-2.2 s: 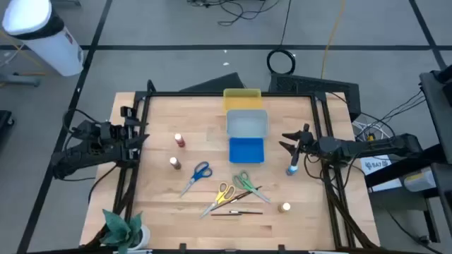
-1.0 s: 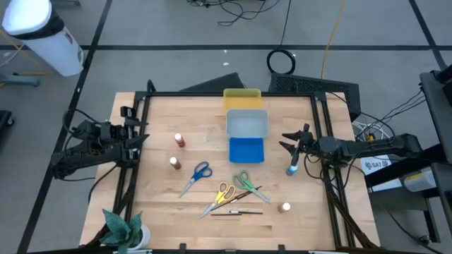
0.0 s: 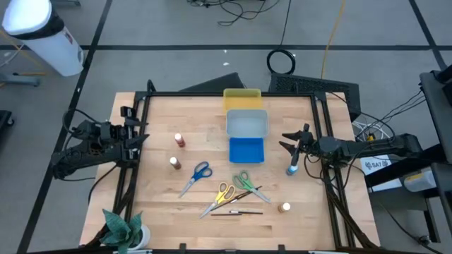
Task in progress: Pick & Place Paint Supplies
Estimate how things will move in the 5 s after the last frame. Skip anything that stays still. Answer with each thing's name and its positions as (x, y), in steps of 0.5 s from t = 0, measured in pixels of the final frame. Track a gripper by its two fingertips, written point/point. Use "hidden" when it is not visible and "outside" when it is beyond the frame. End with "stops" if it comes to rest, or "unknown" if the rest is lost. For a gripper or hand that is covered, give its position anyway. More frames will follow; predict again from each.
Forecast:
robot's right gripper: (279, 143)/(282, 137) (279, 143)/(282, 137) (279, 143)/(282, 137) (279, 143)/(282, 137) (280, 138)/(282, 133) (287, 157)/(284, 143) (287, 168)/(289, 155) (292, 170)/(295, 158) (292, 171)/(294, 161) stops

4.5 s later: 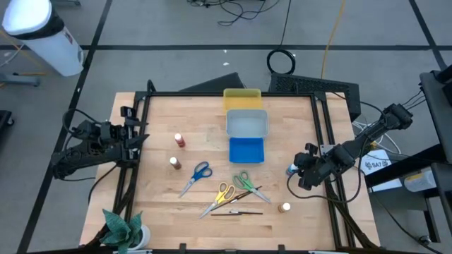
green scissors: (249, 186) (249, 186) (249, 186) (249, 186) (249, 186) (249, 186) (249, 186) (248, 187) (244, 181) (242, 150) (242, 105)
robot's right gripper: (293, 170)/(294, 165) (292, 171)/(294, 163) (284, 177)/(284, 168) (280, 179)/(280, 170) (261, 204)/(259, 194) (260, 202)/(260, 193) (262, 197)/(263, 190) (261, 192)/(261, 191) (258, 187)/(258, 186) (255, 148)/(255, 146) (253, 113)/(253, 112)

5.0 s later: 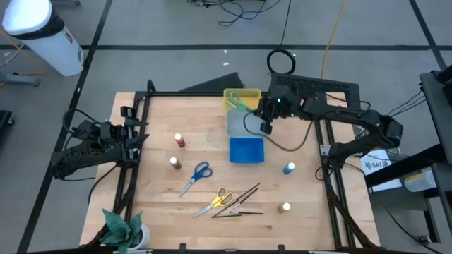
green scissors: (242, 105) (243, 112) (244, 120) (244, 127) stops
paintbrush with gold ferrule: (230, 216) (230, 216) (230, 216) (230, 216) (230, 216) (230, 216) (230, 216) (230, 218) (230, 221) (230, 225) (230, 229)
robot's right gripper: (253, 113)/(253, 112) (254, 122)/(255, 120) (257, 125)/(258, 123) (254, 123)/(256, 117) (245, 144)/(244, 137) (241, 190)/(238, 182) (247, 198)/(244, 192) (245, 193)/(243, 186) (248, 192)/(248, 192) (245, 196)/(245, 196) (249, 207)/(249, 207)

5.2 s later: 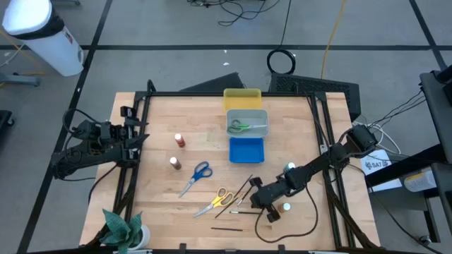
robot's left gripper: (149, 123)/(150, 134) (149, 123)/(150, 134) (149, 123)/(150, 134) (163, 131)/(160, 140) (218, 178)/(218, 179) (239, 205)/(239, 205) (240, 202)/(240, 202) (241, 208)/(241, 208) (239, 195)/(239, 195) (242, 190)/(242, 191) (241, 190)/(241, 191)
robot's right gripper: (250, 206)/(250, 206) (245, 191)/(245, 191) (255, 178)/(255, 178) (265, 173)/(265, 173) (265, 168)/(265, 168) stops

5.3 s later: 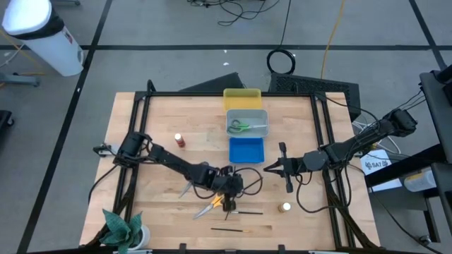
black paintbrush with white tip: (249, 186) (249, 186) (250, 189) (251, 190) (251, 190) (251, 190) (252, 186) (250, 184) (241, 192) (236, 198) (236, 198)
robot's left gripper: (241, 191)/(241, 191) (241, 189)/(241, 190) (240, 191)/(240, 192) (241, 192)/(241, 192) (258, 199)/(258, 199) (245, 196)/(245, 196) (256, 193)/(256, 193) (254, 188)/(254, 189) (239, 186)/(239, 186) (231, 193)/(231, 193) (229, 179)/(229, 179)

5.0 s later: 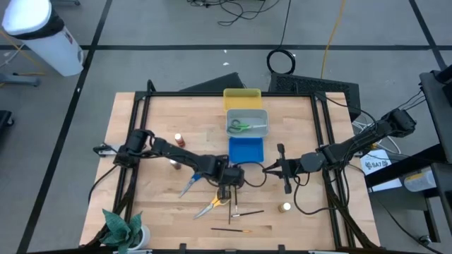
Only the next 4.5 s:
yellow scissors: (215, 202) (215, 202) (215, 202) (215, 202) (213, 201) (213, 199) (210, 194) (204, 187) (201, 185) (200, 184)
blue scissors: (197, 177) (197, 177) (197, 177) (197, 177) (197, 177) (197, 177) (196, 176) (195, 175) (192, 173) (189, 171)
thin dark paintbrush: hidden hidden (238, 186) (237, 185) (234, 182) (235, 179) (239, 181) (243, 183) (247, 186) (250, 189)
black paintbrush with white tip: (236, 198) (236, 198) (237, 197) (237, 198) (237, 198) (237, 198) (238, 198) (241, 199) (243, 198) (245, 197)
robot's left gripper: (229, 179)/(229, 179) (229, 178)/(229, 178) (235, 177)/(235, 178) (232, 189)/(232, 190) (217, 194)/(217, 195) (219, 191)/(219, 191) (218, 193)/(218, 193) (213, 192)/(213, 193) (230, 184)/(230, 185) (234, 193)/(234, 193)

